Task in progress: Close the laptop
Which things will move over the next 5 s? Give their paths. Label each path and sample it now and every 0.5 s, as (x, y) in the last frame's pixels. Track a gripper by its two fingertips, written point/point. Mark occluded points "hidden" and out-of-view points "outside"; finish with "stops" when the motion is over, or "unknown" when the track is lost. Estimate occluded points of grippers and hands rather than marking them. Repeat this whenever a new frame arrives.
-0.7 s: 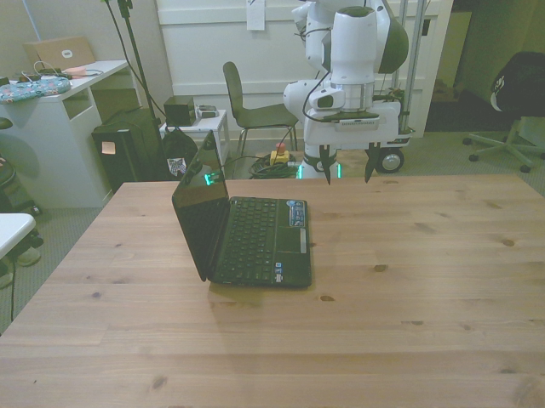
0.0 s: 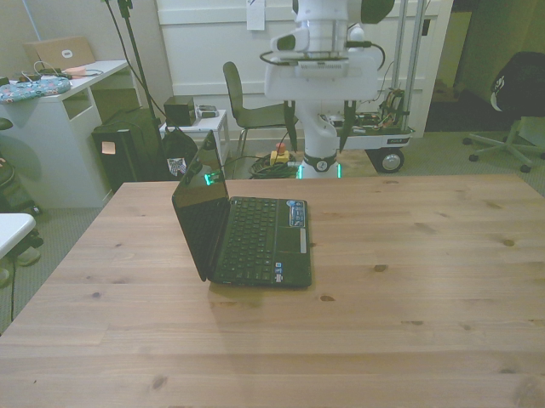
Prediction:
black laptop: (242, 223) (242, 223) (242, 223) (242, 223) (242, 223) (242, 223) (242, 223) (245, 224) (257, 230) (259, 237) (261, 241)
gripper: (303, 150)/(344, 149) (231, 103)/(272, 104) (155, 107)/(187, 108) (133, 148)/(162, 151) (135, 158)/(166, 160) (143, 163)/(163, 165) (153, 172)/(161, 172) (184, 186)/(184, 186) (232, 191)/(232, 191) (274, 210)/(274, 210) unknown

